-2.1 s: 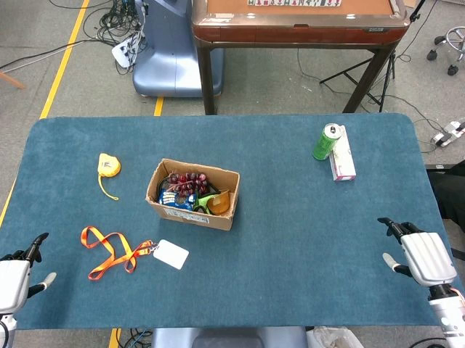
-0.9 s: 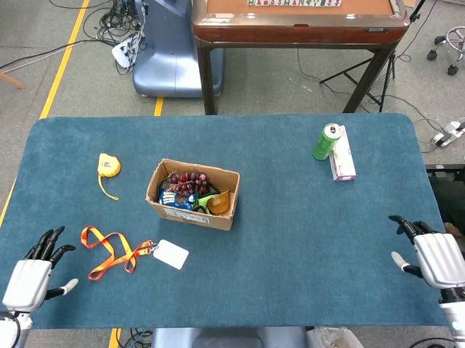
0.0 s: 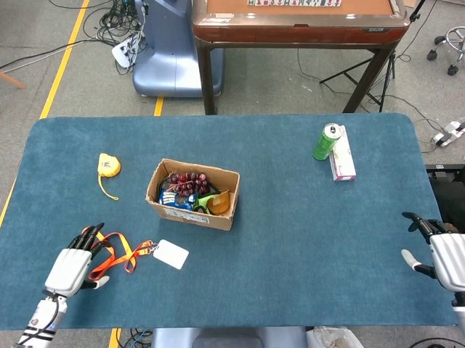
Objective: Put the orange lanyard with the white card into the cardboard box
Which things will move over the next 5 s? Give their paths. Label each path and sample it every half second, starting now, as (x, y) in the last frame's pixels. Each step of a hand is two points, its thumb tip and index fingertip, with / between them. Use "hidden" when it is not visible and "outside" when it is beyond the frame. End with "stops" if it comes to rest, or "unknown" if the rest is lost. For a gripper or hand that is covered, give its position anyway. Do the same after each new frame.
left robot hand: (108, 278)/(111, 245) (120, 275)/(121, 242) (131, 272)/(134, 241) (144, 269)/(147, 240) (150, 265)/(153, 239) (147, 262)/(151, 238) (149, 258)/(152, 238) (147, 256)/(150, 241) (147, 255)/(149, 243) stops
right robot hand: (403, 251)/(403, 214) (409, 249)/(411, 212) (411, 249)/(414, 212) stops

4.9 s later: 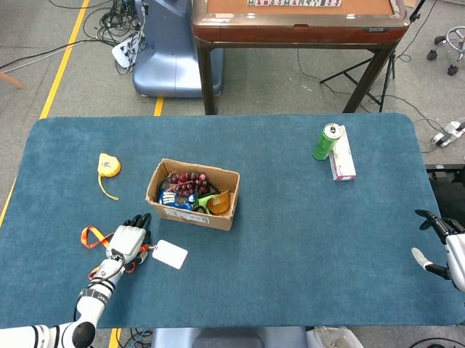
orange lanyard with white card: (135, 253) (134, 253) (128, 252) (112, 252) (109, 234) (118, 220) (154, 213) (174, 207) (176, 209) (177, 215) (177, 217)
left robot hand: (146, 252)/(147, 246) (144, 252)/(144, 246) (131, 250)/(130, 244) (118, 243)/(116, 236) (111, 225)/(110, 218) (124, 207)/(123, 199) (156, 201)/(156, 193) (177, 196)/(176, 188) (184, 196)/(187, 180) (188, 201)/(197, 165) (165, 208)/(173, 165)

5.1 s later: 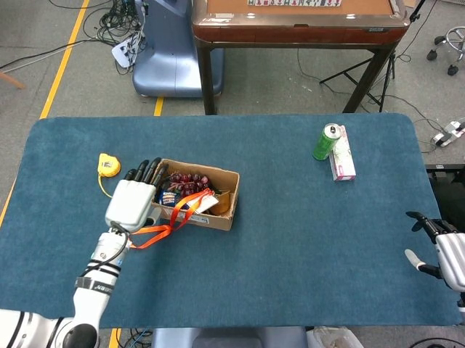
left robot hand: (159, 210)/(166, 165) (117, 222)/(121, 184) (110, 233)/(112, 202) (116, 241)/(117, 215) (122, 244)/(124, 221) (129, 246)/(130, 225) (127, 247)/(129, 228) (129, 247)/(129, 231) (127, 248)/(127, 233) (126, 250)/(128, 236) (123, 249)/(124, 235)

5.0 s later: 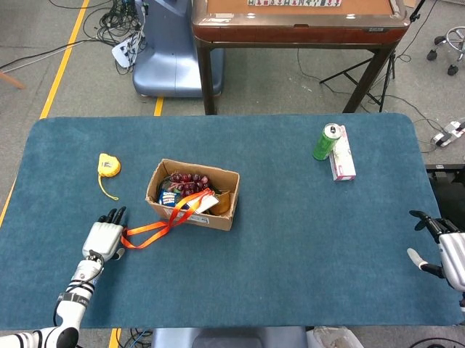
orange lanyard with white card: (175, 217) (175, 217) (174, 219) (171, 218) (166, 213) (168, 211) (175, 208) (181, 205) (187, 202) stops
left robot hand: (123, 249)/(124, 235) (121, 249)/(124, 236) (120, 248)/(121, 241) (115, 244)/(115, 237) (105, 229)/(103, 221) (109, 210)/(107, 203) (127, 197)/(124, 189) (152, 187)/(151, 178) (180, 180)/(180, 171) (195, 184)/(196, 176) (205, 187)/(210, 173)

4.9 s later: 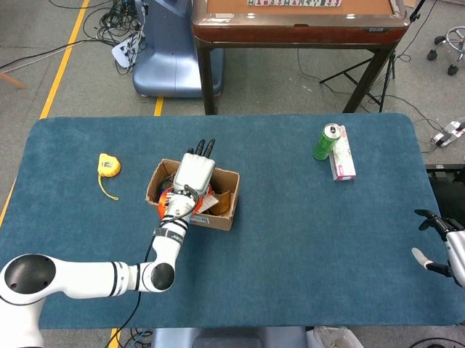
left robot hand: (206, 187)/(209, 179) (205, 186)/(216, 152) (205, 184)/(217, 142) (212, 182)/(221, 139) (202, 185)/(203, 146) (193, 189)/(195, 146) (171, 199)/(178, 152) (147, 217)/(154, 170) (137, 232)/(137, 186) (133, 242)/(131, 199) (141, 241)/(137, 199)
right robot hand: (413, 249)/(415, 211) (411, 250)/(412, 212) (410, 250)/(412, 212) (411, 250)/(413, 212) (410, 251)/(411, 213) (408, 251)/(409, 214) (407, 252)/(407, 214) (410, 250)/(413, 212) (418, 248)/(423, 210) (421, 247)/(426, 209) (421, 246)/(427, 209)

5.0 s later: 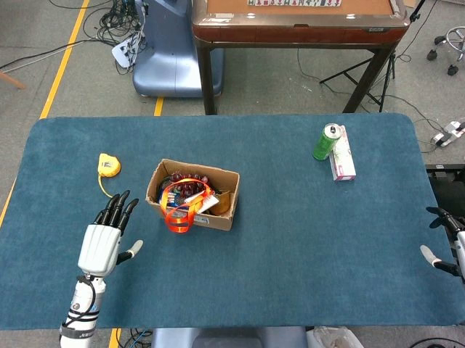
left robot hand: (141, 241)/(137, 199) (158, 241)/(153, 197) (164, 237)/(158, 194) (166, 232)/(158, 188) (166, 228)/(157, 187) (170, 228)/(161, 187) (171, 228)/(161, 187) (174, 226)/(166, 184) (168, 221)/(156, 180) (164, 219)/(149, 173) (158, 215)/(144, 169)
right robot hand: (421, 246)/(427, 209) (427, 247)/(434, 208) (445, 250)/(458, 211) (448, 250)/(461, 212) (448, 249)/(461, 211) (446, 249)/(459, 211) (444, 250)/(456, 211) (444, 251)/(455, 211) (443, 251)/(453, 211) stops

